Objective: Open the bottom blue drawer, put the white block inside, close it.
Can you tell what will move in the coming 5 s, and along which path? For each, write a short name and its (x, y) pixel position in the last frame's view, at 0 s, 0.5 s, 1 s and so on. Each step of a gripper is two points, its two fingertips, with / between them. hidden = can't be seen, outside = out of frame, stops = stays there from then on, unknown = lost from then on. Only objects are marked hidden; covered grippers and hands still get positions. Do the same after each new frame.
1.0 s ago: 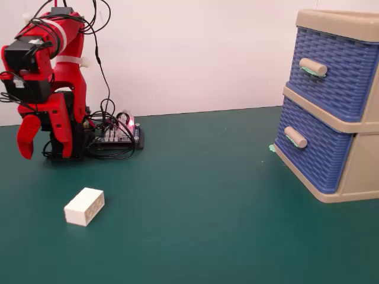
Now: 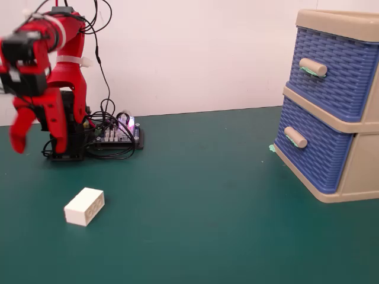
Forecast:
blue woven drawer: (339, 140) (339, 140) (339, 140) (339, 140) (340, 140) (335, 140) (321, 141) (307, 142) stops
gripper: (25, 162)/(53, 160) (131, 126)/(156, 110) (228, 139)/(234, 116) (289, 140)/(288, 115) (307, 133)/(307, 118) (309, 143)/(311, 137) (230, 147)/(230, 147) (161, 118)/(181, 100) (72, 177)/(102, 174) (72, 212)/(100, 211) (82, 222)/(104, 220)

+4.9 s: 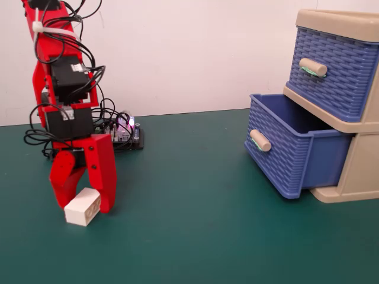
white block: (83, 206) (86, 203) (250, 67) (288, 96) hidden hidden hidden hidden hidden hidden hidden
blue woven drawer: (304, 143) (304, 143) (304, 143) (304, 143) (307, 142) (309, 142) (311, 142) (332, 141) (340, 140) stops
gripper: (76, 222)/(104, 219) (86, 218)/(101, 217) (266, 71)/(280, 58) (305, 91)/(316, 79) (278, 69)/(300, 45) (228, 121)/(253, 111) (258, 137)/(279, 124) (302, 149)/(321, 131) (213, 62)/(242, 40) (23, 170)/(52, 169) (37, 170)/(63, 169)

